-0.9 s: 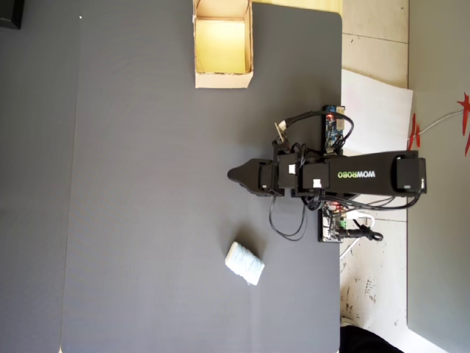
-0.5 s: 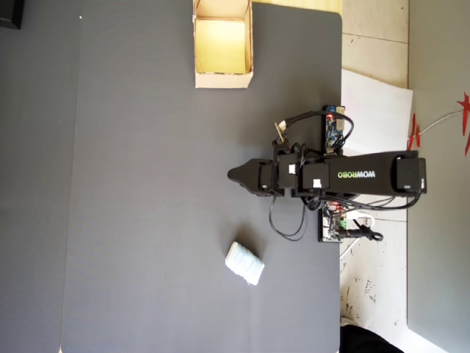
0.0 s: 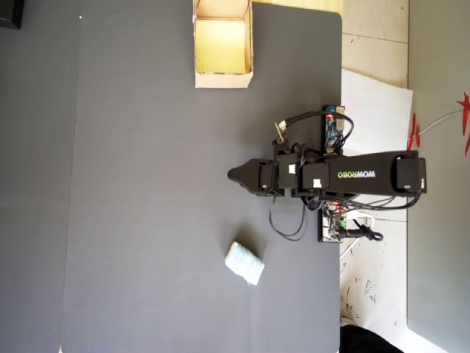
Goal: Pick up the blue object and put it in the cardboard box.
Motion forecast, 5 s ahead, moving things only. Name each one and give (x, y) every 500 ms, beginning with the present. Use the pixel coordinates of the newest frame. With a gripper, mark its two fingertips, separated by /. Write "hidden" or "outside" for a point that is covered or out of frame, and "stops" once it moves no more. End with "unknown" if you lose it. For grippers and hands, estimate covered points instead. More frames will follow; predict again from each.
black robot gripper: (228, 174)/(239, 179) (228, 174)/(239, 179) (228, 174)/(239, 179) (228, 176)/(239, 180) (231, 193)/(241, 195) (236, 220)/(246, 219) (239, 242)/(250, 236) (240, 257)/(254, 242) (240, 271)/(258, 248) (238, 282)/(254, 254) (236, 282)/(250, 260)

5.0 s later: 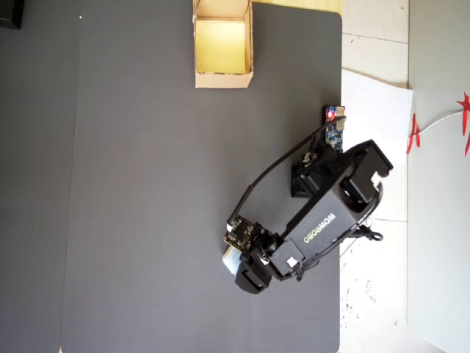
light blue yarn spool: (242, 266) (227, 238) (220, 196) (224, 117) (228, 37) (233, 24) (237, 14) stops
black robot gripper: (236, 282)/(250, 260) (220, 253)/(235, 237) (210, 204)/(223, 199) (216, 114)/(224, 125) (221, 23)/(225, 51) (221, 17)/(224, 50) (219, 18)/(222, 53) (204, 111)/(212, 129) (218, 167)/(228, 172) (223, 176)/(234, 179) (225, 175)/(236, 179)

